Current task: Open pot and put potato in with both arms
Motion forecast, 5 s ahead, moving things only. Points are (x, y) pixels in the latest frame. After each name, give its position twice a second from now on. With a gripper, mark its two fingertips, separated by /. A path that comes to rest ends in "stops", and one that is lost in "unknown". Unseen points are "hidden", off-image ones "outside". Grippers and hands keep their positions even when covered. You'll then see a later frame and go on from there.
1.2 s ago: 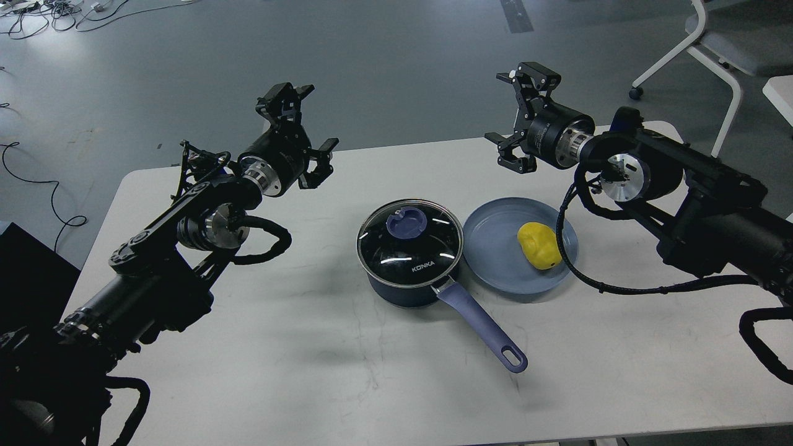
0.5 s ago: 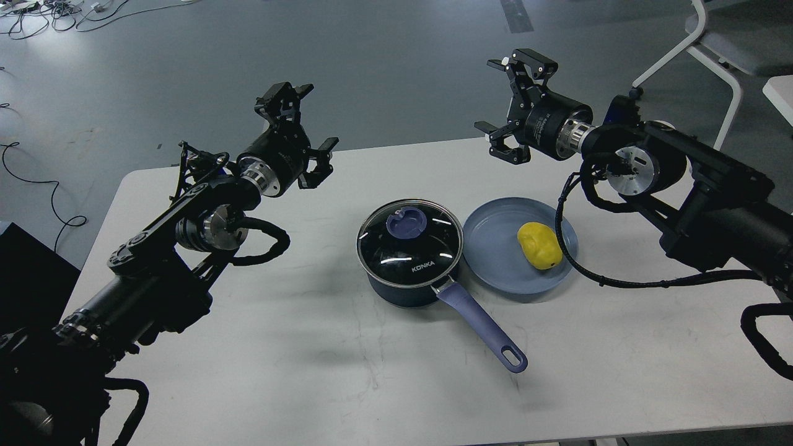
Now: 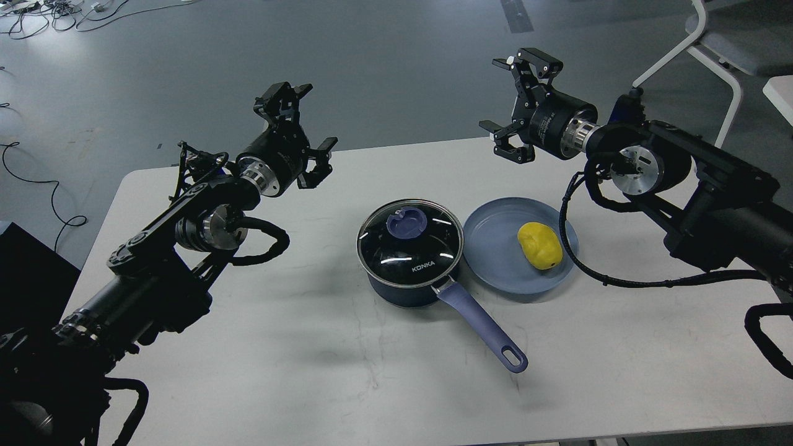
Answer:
glass lid with blue knob: (410, 242) (410, 242) (410, 242) (410, 242) (410, 242) (410, 242) (410, 242) (410, 242) (409, 241) (393, 213) (336, 191)
robot's left gripper: (308, 84)/(333, 132) (308, 84)/(333, 132) (299, 80)/(325, 128) (357, 66)/(330, 91) (438, 202)/(401, 169) (433, 234)/(401, 196) (437, 248)/(406, 209) (438, 246)/(413, 214) (431, 238)/(412, 214) (432, 221)/(413, 199) (344, 162)/(322, 144)
robot's right gripper: (492, 61)/(478, 119) (493, 62)/(479, 120) (487, 65)/(473, 122) (520, 48)/(501, 105) (571, 62)/(546, 116) (585, 58)/(560, 113) (585, 59)/(560, 114) (596, 57)/(571, 112) (603, 59)/(578, 114) (605, 58)/(579, 113) (598, 52)/(573, 107)

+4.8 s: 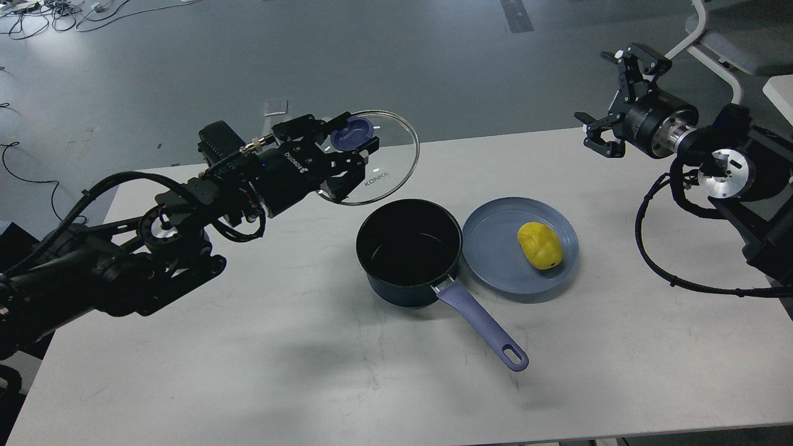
glass lid with blue knob: (364, 157) (280, 258) (273, 275) stops
yellow potato: (539, 245) (539, 245) (539, 245) (539, 245) (539, 245) (539, 245) (539, 245) (537, 248) (487, 232) (438, 216) (413, 216)
robot's left gripper: (386, 147)/(364, 126) (301, 244)/(281, 228) (291, 263)/(268, 248) (297, 270)/(262, 252) (286, 186)/(251, 182) (273, 11)/(278, 63) (276, 48)/(288, 101) (273, 62)/(284, 113) (270, 73)/(281, 123) stops
robot's right gripper: (601, 54)/(576, 109) (596, 54)/(572, 109) (600, 54)/(575, 109) (603, 53)/(579, 109) (581, 63)/(565, 119) (532, 160)/(559, 180) (530, 223)/(564, 217) (511, 244)/(533, 239) (500, 232)/(510, 229) (431, 182)/(442, 178) (375, 217)/(411, 204)

